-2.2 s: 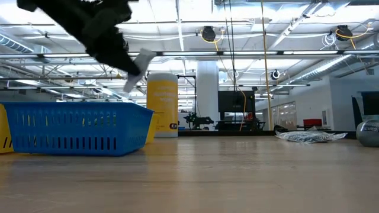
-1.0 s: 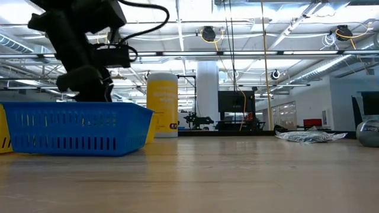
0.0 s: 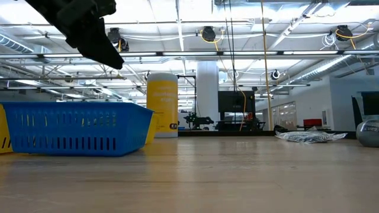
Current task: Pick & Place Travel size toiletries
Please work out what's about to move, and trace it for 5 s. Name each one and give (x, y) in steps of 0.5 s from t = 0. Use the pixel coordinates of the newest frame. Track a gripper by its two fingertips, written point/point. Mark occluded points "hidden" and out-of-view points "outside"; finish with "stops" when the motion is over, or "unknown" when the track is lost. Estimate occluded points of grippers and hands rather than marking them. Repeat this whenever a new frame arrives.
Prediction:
plastic-wrapped black folding brush: hidden hidden hidden hidden hidden (251, 17) (214, 21) (205, 47) (203, 54) (198, 48) (199, 46)
robot's left gripper: (124, 68)/(124, 64) (124, 68)/(124, 64) (125, 66)/(125, 62) (125, 66)/(125, 62) (125, 66)/(126, 62) (142, 61)/(141, 56) (178, 33)/(172, 35) (186, 29)/(192, 23) (186, 49)/(194, 40) (191, 54)/(199, 43) (191, 51)/(196, 46)
robot's right gripper: outside outside outside outside outside outside outside (207, 22)/(207, 22) (201, 30)/(201, 30) (195, 23)/(195, 23) (193, 19)/(193, 20)

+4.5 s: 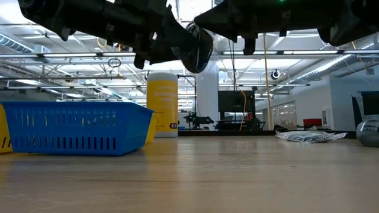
plastic-wrapped black folding brush: (198, 48) (199, 46) (176, 33) (84, 56) hidden hidden hidden hidden hidden hidden hidden
robot's left gripper: (191, 54)/(199, 43) (191, 51)/(196, 46) (170, 37)/(171, 36) (82, 53)/(82, 52) (25, 82)/(23, 81) (37, 88)/(35, 87) (28, 99)/(28, 99) (36, 98)/(34, 100) (121, 66)/(121, 65) (162, 10)/(162, 10) (170, 33)/(170, 32)
robot's right gripper: (195, 23)/(195, 23) (193, 19)/(193, 20) outside outside outside outside outside outside outside outside (240, 64)/(242, 68)

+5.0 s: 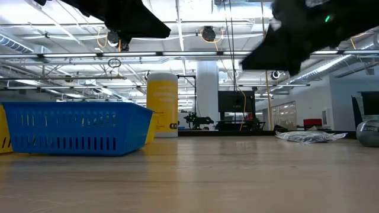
plastic-wrapped black folding brush: (310, 137) (310, 137) (306, 137) (278, 106) (251, 76) (221, 67) (204, 67) (197, 64) (161, 66) (66, 79) (52, 93)
robot's left gripper: (170, 33)/(170, 32) (169, 36)/(169, 35) (168, 38)/(168, 37) (168, 39)/(169, 37) (186, 44)/(188, 36) (185, 62)/(193, 42) (185, 62)/(188, 48) (186, 53)/(186, 51) (152, 49)/(152, 49) (64, 64)/(64, 64) (49, 77)/(49, 77)
robot's right gripper: (240, 64)/(242, 68) (281, 113)/(294, 111) (297, 134)/(309, 134) (266, 114)/(266, 114) (241, 63)/(241, 63) (206, 52)/(206, 52) (191, 47)/(191, 47) (191, 40)/(191, 40) outside outside outside

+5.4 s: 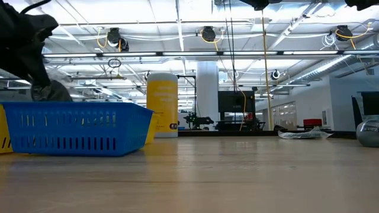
plastic-wrapped black folding brush: (52, 99) (45, 108) hidden hidden hidden hidden hidden hidden hidden hidden hidden
robot's left gripper: (47, 87)/(48, 86) (43, 96)/(50, 93) (50, 85)/(61, 80) (54, 82)/(62, 77) (44, 105)/(46, 105) (51, 115)/(52, 116) (86, 84)/(87, 84) (115, 63)/(115, 62) stops
robot's right gripper: outside outside outside outside outside outside outside/(240, 8) (306, 104)/(313, 105) (332, 117)/(346, 113) (357, 132)/outside (324, 128)/(336, 128)

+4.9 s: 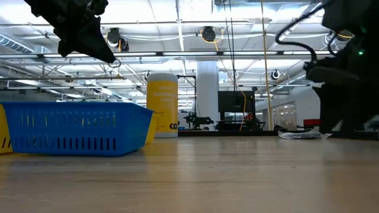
grey roll-on deodorant: hidden hidden hidden hidden (329, 113) (212, 71) (117, 38) hidden hidden hidden hidden
robot's left gripper: (116, 62)/(116, 61) (116, 62)/(116, 61) (116, 62)/(116, 61) (116, 62)/(116, 61) (116, 62)/(117, 61) (122, 50)/(122, 49) (104, 29)/(103, 28) (106, 30)/(105, 28) (106, 30)/(105, 28) (102, 27)/(101, 25) (103, 27)/(103, 26)
robot's right gripper: (327, 132)/(345, 133) outside outside outside (329, 92)/(329, 110) (200, 12)/(201, 37) (83, 24)/(99, 41) (86, 81)/(102, 90) (85, 80)/(103, 89) (167, 57)/(175, 66) (279, 105)/(287, 105)

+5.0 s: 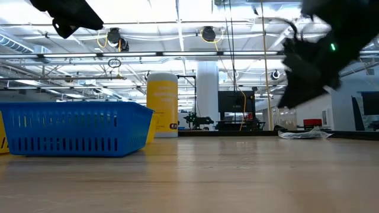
plastic-wrapped black folding brush: (304, 134) (304, 134) (302, 135) (290, 134) (263, 116) (232, 74) (213, 68) (190, 62) (151, 58) (113, 53) (68, 74)
robot's left gripper: (103, 27)/(103, 26) (112, 30)/(112, 29) (123, 44)/(124, 43) (124, 46)/(124, 45) (134, 45)/(134, 44) (183, 58)/(189, 44) (178, 74)/(192, 57) (186, 61)/(190, 55) (179, 62)/(180, 61) (105, 47)/(105, 47) (31, 74)/(31, 73)
robot's right gripper: (279, 105)/(287, 105) (294, 115)/(306, 116) (294, 130)/(308, 129) (290, 132)/(293, 132) (267, 112)/(267, 112) (236, 71)/(236, 71) (202, 66)/(202, 66) (201, 60)/(201, 60) (204, 49)/(208, 49) outside outside/(226, 3)

